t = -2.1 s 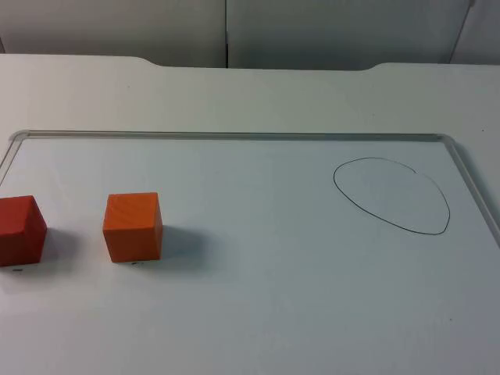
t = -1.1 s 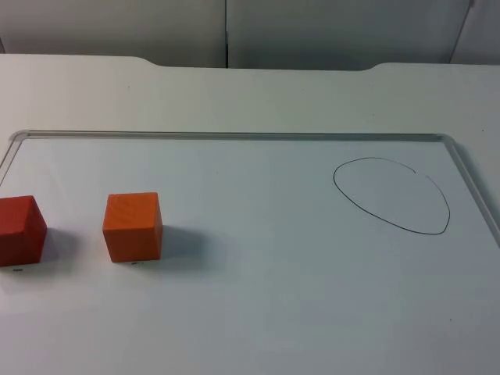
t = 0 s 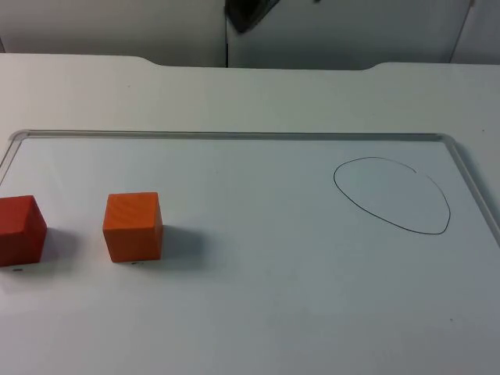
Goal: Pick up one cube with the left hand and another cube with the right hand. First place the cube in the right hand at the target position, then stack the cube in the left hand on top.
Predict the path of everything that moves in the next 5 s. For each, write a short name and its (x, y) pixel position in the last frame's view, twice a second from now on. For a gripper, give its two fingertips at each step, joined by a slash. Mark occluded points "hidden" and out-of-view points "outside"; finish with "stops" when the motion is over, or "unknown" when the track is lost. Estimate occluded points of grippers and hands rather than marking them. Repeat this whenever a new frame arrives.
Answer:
orange cube: (134, 227) (134, 227) (134, 227) (134, 227) (123, 210) hidden hidden hidden hidden hidden hidden
right gripper: (240, 30)/(233, 6) (185, 134)/(184, 99) (130, 237)/(136, 191) (130, 265)/(135, 213) (123, 232)/(127, 194) outside outside outside outside outside outside

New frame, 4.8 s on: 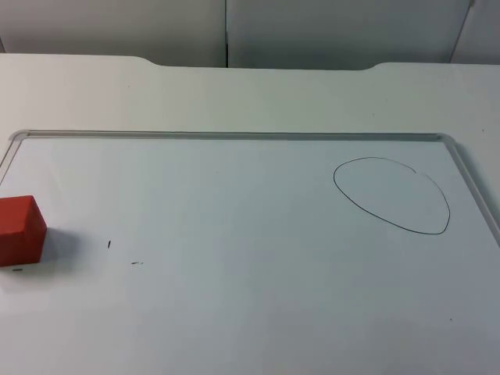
red cube: (16, 230) (16, 230) (16, 230) (16, 230) (17, 231) (19, 234) (3, 134) hidden hidden hidden hidden
left gripper: outside (39, 178)/(0, 178) (45, 198)/(0, 198) (53, 226)/(0, 226) (53, 231)/(0, 231) (45, 231)/(0, 228) (20, 127)/(0, 125) outside outside outside outside

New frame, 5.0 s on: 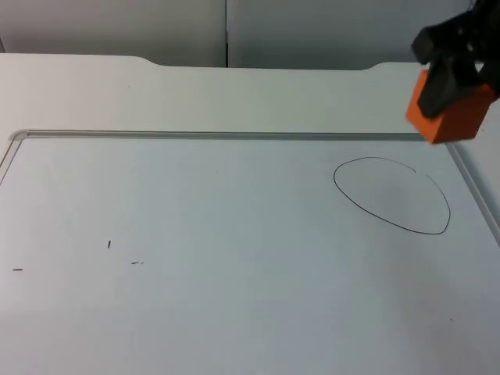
orange cube: (451, 105) (407, 156) (404, 182) stops
red cube: hidden hidden hidden hidden hidden hidden hidden hidden (386, 62) (432, 102) (457, 109)
left gripper: outside outside outside outside outside outside outside outside (412, 60)/(387, 41) (456, 102)/(432, 83) (481, 112)/(455, 93)
right gripper: (426, 112)/(477, 105) (385, 163)/(430, 157) (384, 191)/(427, 184) (382, 192)/(430, 184) (380, 59)/(470, 52) outside outside outside outside outside outside

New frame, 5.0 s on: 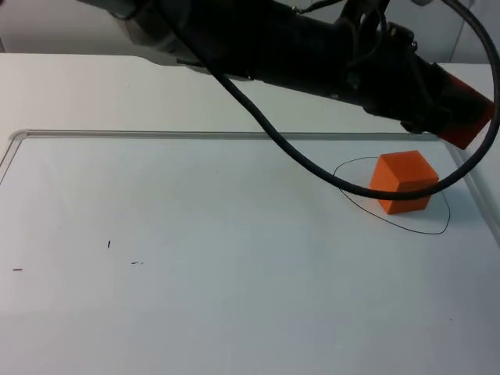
red cube: (457, 109) (438, 136) (436, 127) (427, 132) (426, 138) (425, 143) (418, 150) (410, 148) (416, 152) stops
left gripper: (481, 112)/(455, 93) (459, 141)/(436, 121) (456, 133)/(433, 115) (448, 136)/(426, 117) (447, 141)/(426, 122) (446, 147)/(424, 128) (440, 155)/(418, 135) (429, 154)/(409, 133) (438, 159)/(417, 137) (433, 170)/(411, 138) (422, 181)/(400, 137)

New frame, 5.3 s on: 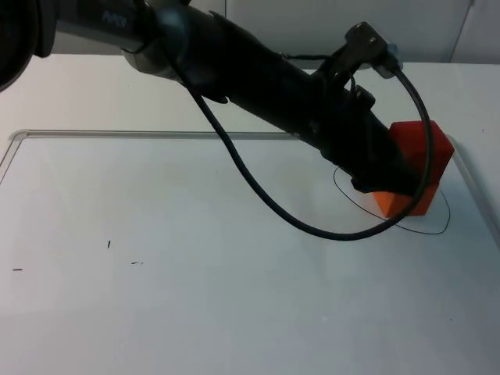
left gripper: (416, 187)/(393, 137) (366, 148)/(346, 102) outside outside outside outside outside outside outside outside outside

